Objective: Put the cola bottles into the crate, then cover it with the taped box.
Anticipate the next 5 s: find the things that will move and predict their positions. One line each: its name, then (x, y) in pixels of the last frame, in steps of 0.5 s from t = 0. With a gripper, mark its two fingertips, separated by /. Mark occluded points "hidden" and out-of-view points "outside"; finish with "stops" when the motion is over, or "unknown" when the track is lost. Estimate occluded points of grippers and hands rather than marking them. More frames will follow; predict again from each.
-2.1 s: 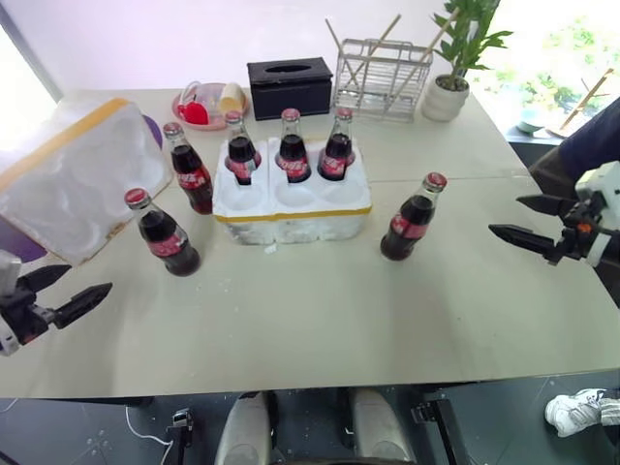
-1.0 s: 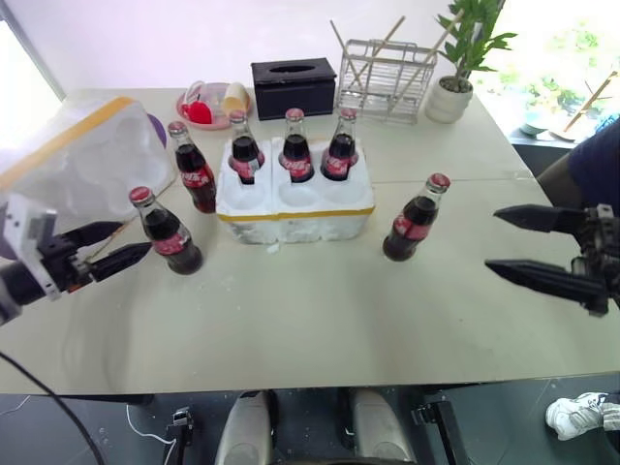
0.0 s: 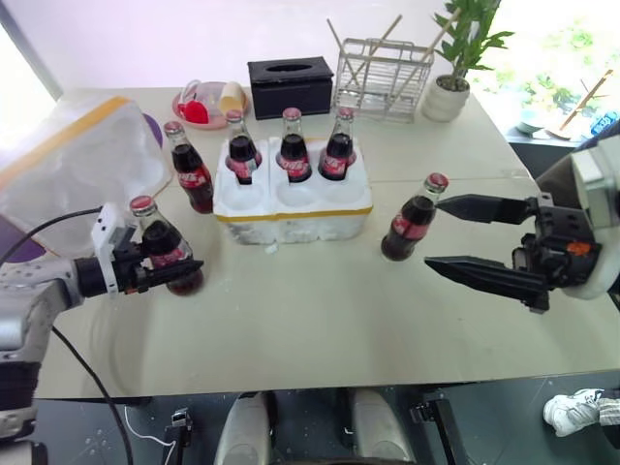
glass cola bottle: (168, 248) (227, 142) (294, 149) (307, 168) (305, 179) (311, 179) (312, 179) (313, 178) (313, 177) (309, 177) (306, 178)
glass cola bottle: (192, 171) (212, 166) (208, 166) (210, 165) (201, 168) (208, 166) (202, 153) (187, 121) (189, 107) (247, 162) (249, 181)
glass cola bottle: (412, 220) (431, 225) (427, 224) (428, 224) (420, 222) (425, 223) (426, 223) (427, 223) (428, 223) (425, 222) (422, 222)
white foam box with yellow tape: (77, 177) (95, 165) (91, 167) (94, 166) (84, 171) (89, 168) (90, 167) (91, 166) (91, 165) (87, 165) (84, 168)
left gripper: (180, 242)/(204, 263) (256, 155)/(282, 172) (312, 158)/(329, 170) (307, 174)/(326, 189) (233, 165)/(260, 192) (190, 167)/(222, 183) (200, 151)/(226, 167) (195, 125)/(222, 141) (204, 116)/(229, 133) (249, 163)/(270, 184) (242, 168)/(266, 200)
right gripper: (435, 204)/(423, 260) (434, 207)/(418, 253) (441, 209)/(419, 256) (441, 214)/(418, 261) (428, 216)/(409, 264) (421, 211)/(404, 257) (425, 211)/(407, 256) (432, 213)/(410, 257) (438, 215)/(413, 258) (445, 222)/(418, 260) (468, 226)/(435, 253)

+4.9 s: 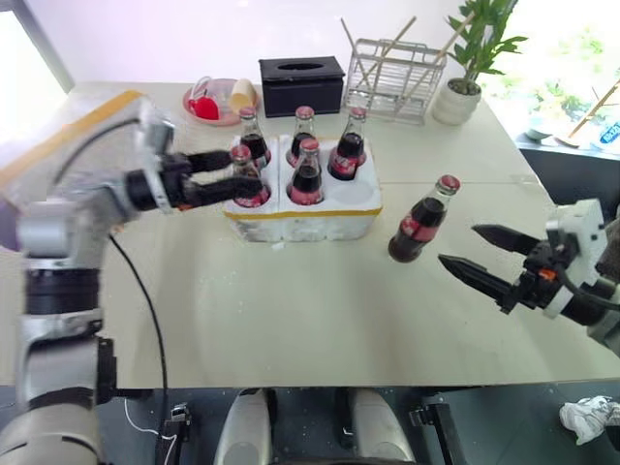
glass cola bottle: (249, 182) (250, 178) (249, 180) (244, 179) (243, 180) (242, 180) (236, 181) (241, 179) stops
glass cola bottle: (422, 222) (422, 222) (422, 222) (429, 176) (396, 176) (363, 176) (346, 176) (351, 175) (356, 173) stops
left gripper: (235, 156)/(263, 185) (267, 215)/(277, 260) (277, 217)/(290, 258) (268, 206)/(285, 245) (240, 203)/(258, 242) (212, 200)/(232, 239) (93, 214)/(114, 253) (66, 216)/(83, 247) (39, 218)/(52, 242) (46, 228)/(58, 239) (31, 213)/(42, 225)
right gripper: (471, 227)/(438, 256) (458, 225)/(423, 244) (429, 211)/(400, 227) (426, 165)/(400, 184) (403, 168)/(377, 192) (380, 171)/(354, 200) (414, 154)/(395, 196) (423, 151)/(404, 191) (433, 147)/(413, 187) (433, 151)/(409, 188) (426, 161)/(403, 198)

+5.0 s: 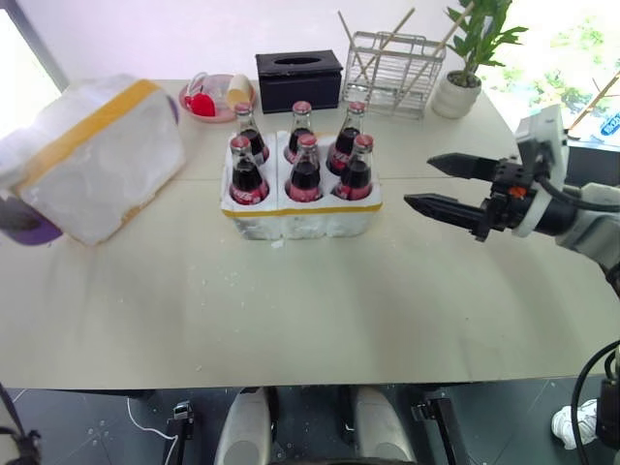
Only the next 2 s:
white foam box with yellow tape: (91, 158) (237, 46) (283, 109) (300, 147) (298, 149)
left gripper: (31, 213)/(42, 225) (136, 71)/(142, 82) (195, 108)/(201, 119) (207, 136)/(209, 145) (133, 189)/(155, 224)
right gripper: (426, 161)/(403, 198) (439, 175)/(412, 207) (447, 173)/(418, 203) (446, 170)/(417, 197) (455, 176)/(428, 203)

